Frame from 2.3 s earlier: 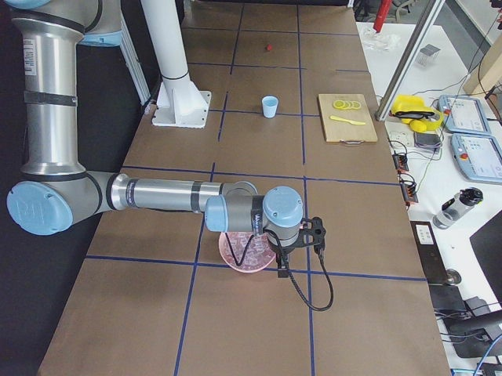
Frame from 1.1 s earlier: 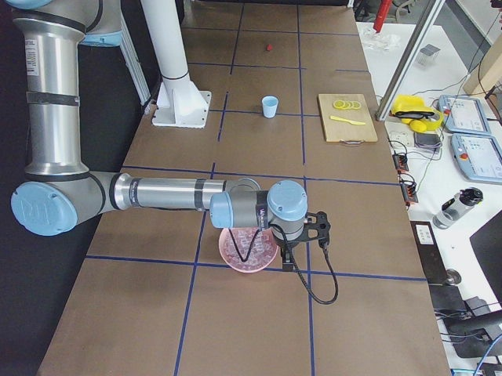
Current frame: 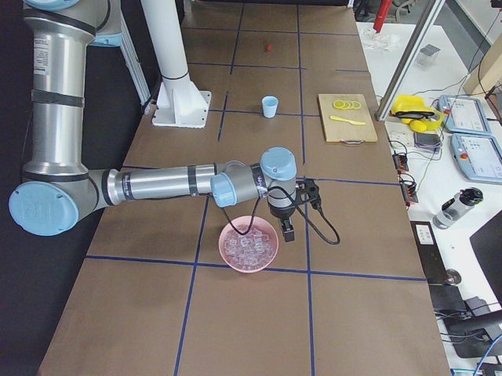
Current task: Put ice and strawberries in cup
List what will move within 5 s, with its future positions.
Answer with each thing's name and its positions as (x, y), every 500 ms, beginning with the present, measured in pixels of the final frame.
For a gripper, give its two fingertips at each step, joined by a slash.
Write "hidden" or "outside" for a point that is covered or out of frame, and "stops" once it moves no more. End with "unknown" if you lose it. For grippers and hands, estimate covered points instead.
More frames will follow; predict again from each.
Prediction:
clear ice cube: (265, 251) (265, 251) (265, 251) (265, 251) (265, 251) (265, 251) (265, 251) (265, 250) (264, 246) (271, 225) (281, 180)
robot's right gripper: (277, 215)/(284, 239) (267, 220)/(273, 241) (264, 226)/(270, 245) (261, 228)/(267, 244) (259, 232)/(264, 248) (256, 236)/(261, 251) (255, 238)/(260, 253) (256, 240)/(260, 252) (258, 242)/(260, 247) (264, 223)/(266, 228) (285, 176)/(287, 181)

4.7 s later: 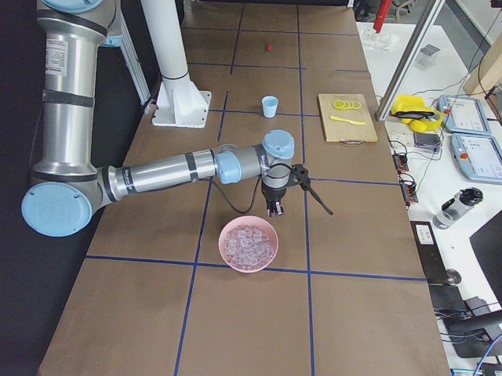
clear ice cube: (275, 214) (284, 158) (283, 125) (274, 107) (270, 99) (270, 98) hidden hidden hidden hidden hidden
robot's right gripper: (272, 207)/(274, 212) (288, 152)/(289, 157) (275, 111)/(275, 115) (270, 99)/(270, 102) (270, 95)/(271, 98) (270, 93)/(270, 96) (270, 87)/(271, 98) (276, 86)/(276, 99) (280, 106)/(281, 121) (272, 140)/(276, 158) (258, 182)/(265, 203)

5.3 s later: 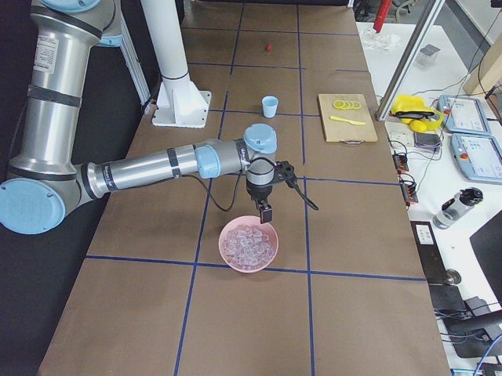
robot's right gripper: (255, 201)/(263, 222) (253, 221)/(261, 242) (254, 230)/(261, 248) (253, 236)/(259, 250) (251, 241)/(256, 253) (249, 243)/(254, 255) (248, 245)/(253, 257) stops

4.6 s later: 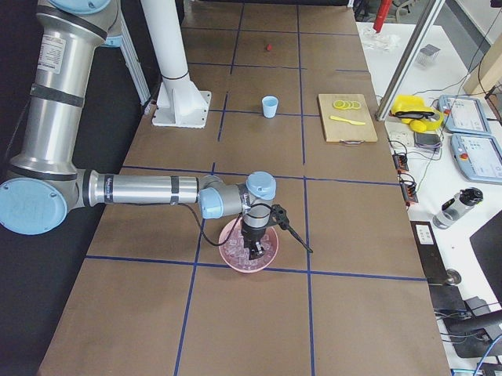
clear ice cube: (256, 257) (255, 256) (255, 255) (256, 248) (268, 211) (271, 158) (274, 106) (274, 93) (271, 95) (269, 98) hidden
robot's right gripper: (247, 247)/(252, 258) (246, 248)/(251, 259) (247, 251)/(250, 258) (249, 246)/(251, 251) (262, 208)/(265, 213) (286, 142)/(288, 147) (278, 99)/(279, 103) (269, 82)/(269, 85) (269, 86)/(269, 89) (269, 94)/(269, 97) (268, 97)/(268, 100)

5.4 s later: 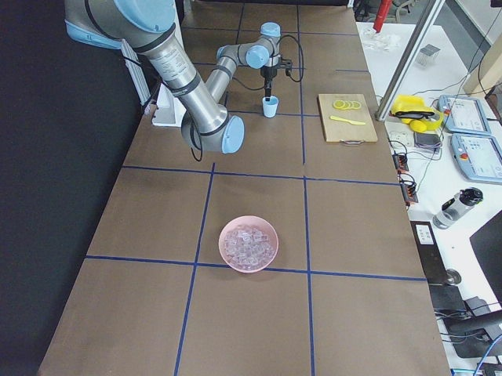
robot's right gripper: (267, 90)/(267, 100) (272, 84)/(271, 97) (280, 96)/(278, 112) (278, 129)/(276, 148) (262, 167)/(260, 189) (249, 203)/(249, 227) (247, 227)/(247, 251) (242, 226)/(241, 249) (239, 225)/(237, 245) (237, 227)/(235, 245) (235, 230)/(233, 247)

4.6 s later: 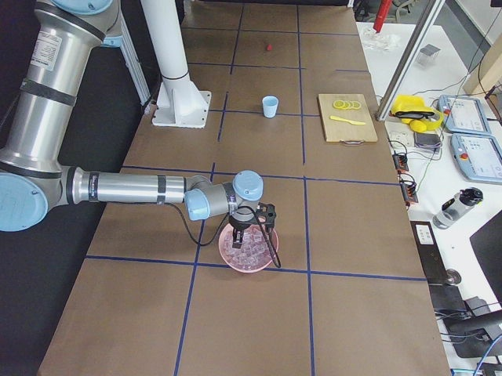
clear ice cube: (236, 249) (236, 249) (236, 249) (236, 249) (236, 248) (237, 248) (237, 247) (239, 240) (241, 229) (254, 190) (268, 152)
robot's right gripper: (237, 228)/(235, 246) (235, 231)/(233, 247) (234, 232)/(232, 248) (235, 232)/(234, 247) (235, 232)/(234, 248) (235, 236)/(234, 246) (235, 239)/(234, 244) (237, 235)/(236, 240) (240, 222)/(240, 228) (260, 191)/(260, 196) (285, 135)/(286, 140)

